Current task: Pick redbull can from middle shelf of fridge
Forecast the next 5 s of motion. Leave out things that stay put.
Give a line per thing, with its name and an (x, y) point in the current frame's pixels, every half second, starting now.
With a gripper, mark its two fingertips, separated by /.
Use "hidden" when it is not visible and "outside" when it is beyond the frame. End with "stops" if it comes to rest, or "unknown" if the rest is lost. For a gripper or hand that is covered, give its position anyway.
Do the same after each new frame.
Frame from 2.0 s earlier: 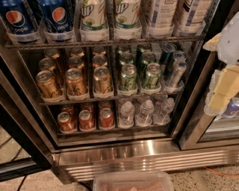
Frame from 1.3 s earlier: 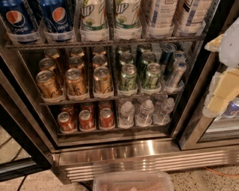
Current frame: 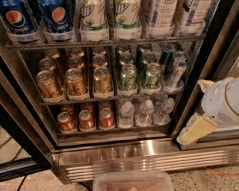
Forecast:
robot gripper: (179, 141)/(199, 81) (176, 139)/(200, 82) (172, 136)/(199, 80) (166, 131)/(198, 78) (161, 126)/(198, 76) (158, 119)/(201, 73) (155, 108)/(205, 73) (153, 105)/(203, 74) (155, 102)/(199, 75) (156, 99)/(195, 76) (156, 97)/(194, 76)

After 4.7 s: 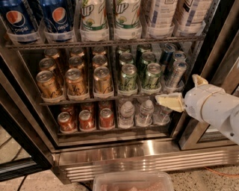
robot gripper: (156, 98)/(194, 76) (156, 97)/(195, 76) (156, 95)/(196, 76) (157, 95)/(192, 79) (158, 95)/(189, 82) (157, 95)/(188, 82) (156, 96)/(189, 82) (156, 97)/(190, 82) (157, 95)/(188, 82) (161, 91)/(182, 83) (160, 90)/(182, 82)

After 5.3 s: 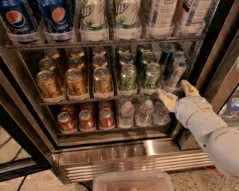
robot gripper: (159, 90)/(183, 81) (161, 88)/(187, 79) (163, 85)/(190, 76) (162, 82)/(188, 74) (162, 79)/(187, 72) (162, 77)/(186, 69) (161, 77)/(186, 69) (162, 77)/(185, 70) (164, 76)/(185, 70) (164, 75)/(185, 69) (164, 72)/(185, 66)

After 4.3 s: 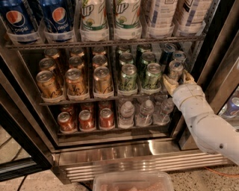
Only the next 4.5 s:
silver Red Bull can: (174, 75) (174, 72) (174, 70) (178, 71) (187, 79) (183, 87) (180, 95) (175, 102) (162, 108) (153, 113)
silver and blue Red Bull can: (174, 66) hidden hidden hidden (178, 74) stops
blue Red Bull can: (166, 58) (166, 60) (167, 61) (168, 63) (169, 66) stops
robot gripper: (164, 75)/(184, 70) (164, 73)/(185, 67) (163, 70)/(185, 64) (166, 72)/(189, 65) (177, 83)/(199, 71) (173, 91)/(192, 78) (169, 99)/(186, 85) (163, 105)/(179, 90) (151, 112)/(166, 94) (143, 118)/(157, 98)

